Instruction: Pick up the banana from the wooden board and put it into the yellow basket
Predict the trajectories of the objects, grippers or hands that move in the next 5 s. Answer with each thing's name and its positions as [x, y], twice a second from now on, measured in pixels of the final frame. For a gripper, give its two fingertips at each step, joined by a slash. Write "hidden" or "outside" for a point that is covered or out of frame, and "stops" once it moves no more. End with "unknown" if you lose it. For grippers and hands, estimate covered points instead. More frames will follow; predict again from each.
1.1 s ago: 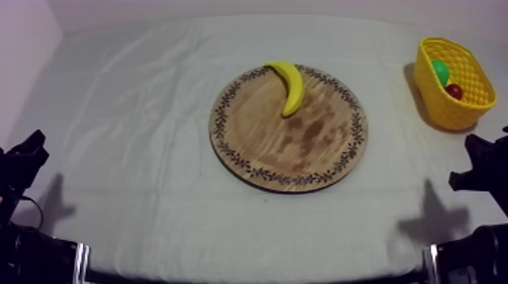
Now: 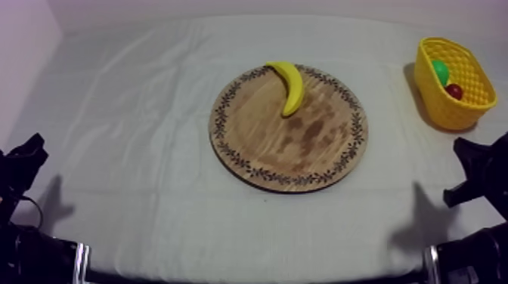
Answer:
robot's right gripper: [465, 151]/[465, 151] [486, 112]/[487, 111] outside outside outside [315, 47]/[319, 45] [293, 72]/[337, 52] [291, 78]/[332, 56] [289, 94]/[327, 74] [288, 93]/[312, 80] [287, 91]/[302, 82]

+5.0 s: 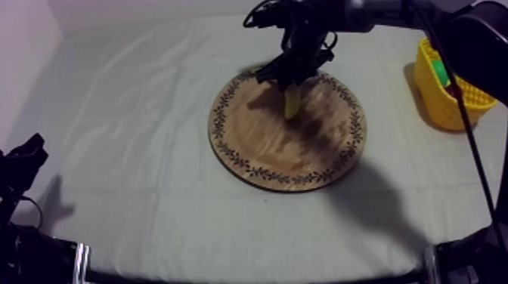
yellow banana: [285, 87] [342, 64] [398, 41] [451, 53] [462, 66] [459, 72] [453, 81] [449, 89] stops
small red fruit: [453, 93] [453, 93] [453, 93] [453, 93] [453, 93] [454, 92] [454, 88] stops
robot's right gripper: [287, 91]/[302, 82] [311, 44]/[328, 35] [394, 38]/[411, 31] [459, 58]/[476, 56] [470, 70]/[485, 69] [456, 71]/[480, 71] [462, 70]/[467, 70] [453, 77]/[453, 77] [460, 101]/[461, 100] [479, 111]/[479, 111] [478, 136]/[478, 136]

